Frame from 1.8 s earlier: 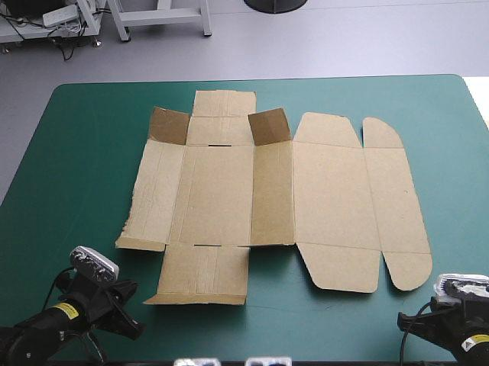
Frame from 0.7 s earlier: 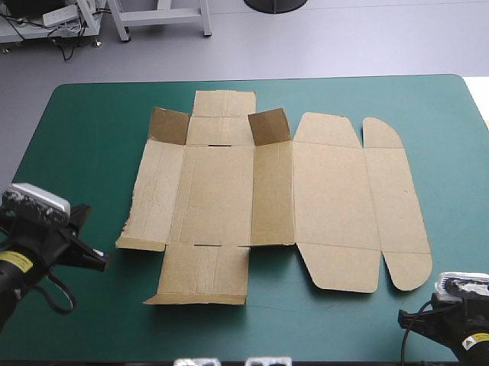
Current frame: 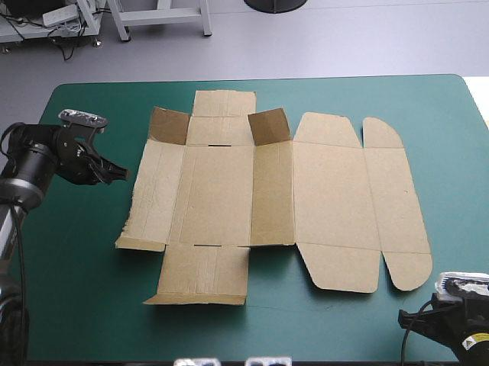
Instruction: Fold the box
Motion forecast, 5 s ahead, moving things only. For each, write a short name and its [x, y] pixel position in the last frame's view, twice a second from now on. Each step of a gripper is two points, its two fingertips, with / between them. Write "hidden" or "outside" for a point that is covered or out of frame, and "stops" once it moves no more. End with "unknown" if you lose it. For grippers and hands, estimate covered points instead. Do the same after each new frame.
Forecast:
brown cardboard box: [274, 198] [274, 198] [274, 198] [274, 198] [275, 198] [276, 198] [280, 199] [279, 196] [281, 196] [289, 216] [283, 235]
left gripper: [98, 177]/[102, 179] [103, 192]/[108, 194] [124, 196]/[115, 204] [134, 200]/[120, 209] [145, 207]/[131, 215] [148, 211]/[142, 215] [158, 215]/[154, 218] [165, 200]/[161, 202] [172, 161]/[168, 160] [196, 146]/[193, 142] [217, 144]/[216, 139]

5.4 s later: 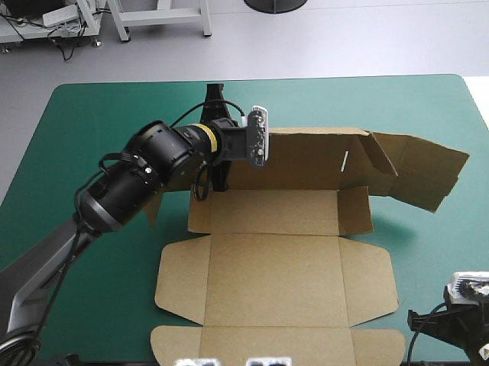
brown cardboard box: [287, 240] [281, 246] [276, 252] [276, 251] [275, 251] [272, 253] [269, 254] [267, 254] [269, 253] [273, 252] [276, 250]
left gripper: [231, 139]/[230, 133] [230, 160]/[230, 154] [230, 177]/[230, 170] [231, 176]/[231, 169] [231, 174]/[231, 167] [231, 173]/[231, 166] [231, 172]/[231, 165] [231, 173]/[231, 166] [232, 173]/[232, 166] [234, 174]/[234, 166] [244, 179]/[243, 166]
right gripper: [446, 290]/[460, 290] [432, 197]/[444, 194] [413, 120]/[423, 117] [384, 129]/[394, 129] [380, 163]/[387, 165] [373, 188]/[378, 191] [366, 209]/[369, 213] [354, 213]/[360, 220] [338, 211]/[349, 217] [334, 196]/[344, 202] [333, 187]/[342, 192]

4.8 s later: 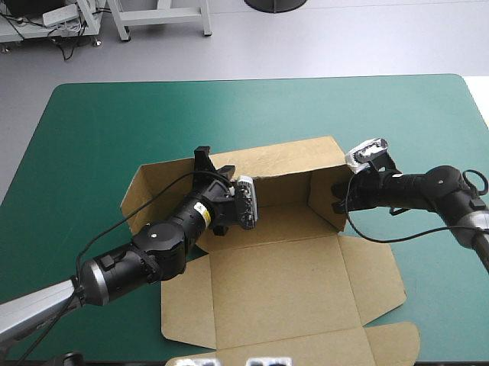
brown cardboard box: [275, 251] [277, 249] [279, 248] [273, 249] [276, 246] [293, 240] [293, 240] [293, 240] [293, 240] [293, 241] [291, 213]
left gripper: [235, 174]/[235, 166] [255, 185]/[251, 165] [242, 145]/[230, 122] [80, 117]/[76, 100] [80, 167]/[75, 148] [86, 171]/[82, 153] [89, 171]/[84, 153] [91, 171]/[86, 153] [92, 172]/[88, 153] [92, 172]/[88, 153] [92, 152]/[88, 137]
right gripper: [332, 189]/[342, 194] [335, 185]/[343, 189] [337, 182]/[345, 186] [340, 186]/[348, 187] [328, 170]/[336, 170] [332, 146]/[348, 146] [334, 147]/[350, 147] [336, 149]/[351, 149] [337, 150]/[352, 150] [331, 157]/[342, 157] [344, 125]/[354, 125]

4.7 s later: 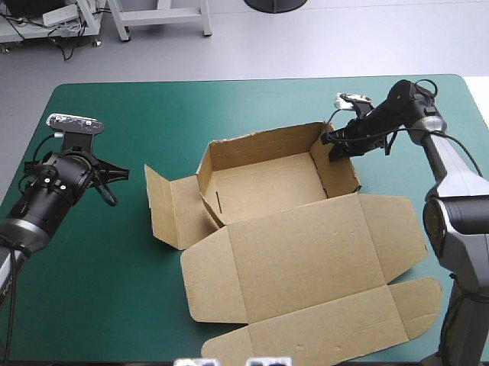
brown cardboard box: [294, 242] [289, 196] [285, 150] [308, 156] [318, 192] [308, 191] [304, 191] [300, 191] [282, 199] [264, 208] [255, 223]
left gripper: [92, 172]/[88, 153] [92, 140]/[88, 128] [92, 108]/[88, 103] [143, 124]/[141, 128] [177, 136]/[177, 140] [193, 139]/[192, 144] [198, 139]/[197, 145] [204, 140]/[201, 146] [194, 139]/[189, 146] [184, 138]/[176, 145] [180, 149]/[173, 153]
right gripper: [329, 158]/[339, 158] [353, 106]/[363, 106] [377, 54]/[387, 55] [400, 57]/[410, 58] [385, 97]/[395, 98] [375, 99]/[385, 100] [370, 101]/[380, 102] [365, 103]/[375, 104] [341, 107]/[351, 108] [317, 111]/[327, 112] [311, 128]/[320, 129]

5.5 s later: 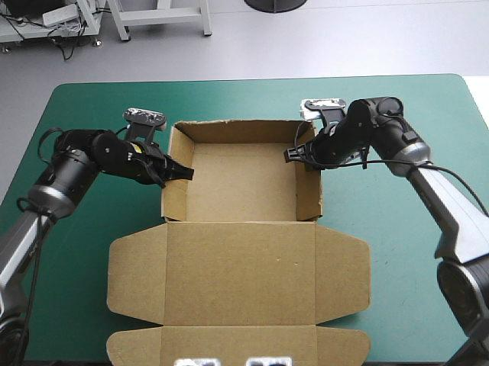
brown cardboard box: [241, 253] [238, 261] [239, 262] [241, 261] [241, 261] [249, 259] [277, 255] [306, 250] [373, 228] [394, 225] [397, 226]
left gripper: [180, 174]/[173, 176] [184, 179]/[176, 182] [186, 183]/[175, 184] [190, 178]/[164, 173] [174, 159]/[149, 158] [146, 190]/[123, 185] [134, 242]/[108, 233] [122, 294]/[93, 280] [121, 300]/[92, 286] [119, 299]/[90, 285] [116, 298]/[87, 283]
right gripper: [306, 165]/[314, 166] [300, 177]/[308, 177] [298, 176]/[308, 176] [295, 165]/[317, 163] [297, 148]/[318, 147] [303, 153]/[321, 150] [320, 157]/[334, 154] [337, 160]/[346, 158] [434, 151]/[442, 150] [461, 161]/[476, 160] [464, 152]/[487, 150]

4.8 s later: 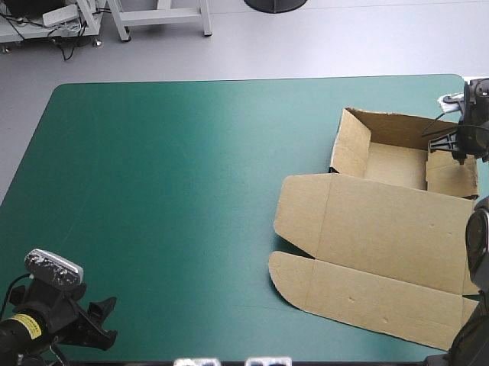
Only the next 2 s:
left gripper: [116, 298]/[86, 284] [118, 297]/[88, 282] [128, 301]/[103, 285] [123, 303]/[108, 293] [122, 306]/[108, 297]
right gripper: [460, 163]/[485, 160] [469, 134]/[487, 134] [456, 190]/[479, 188] [429, 263]/[454, 263] [423, 284]/[449, 283]

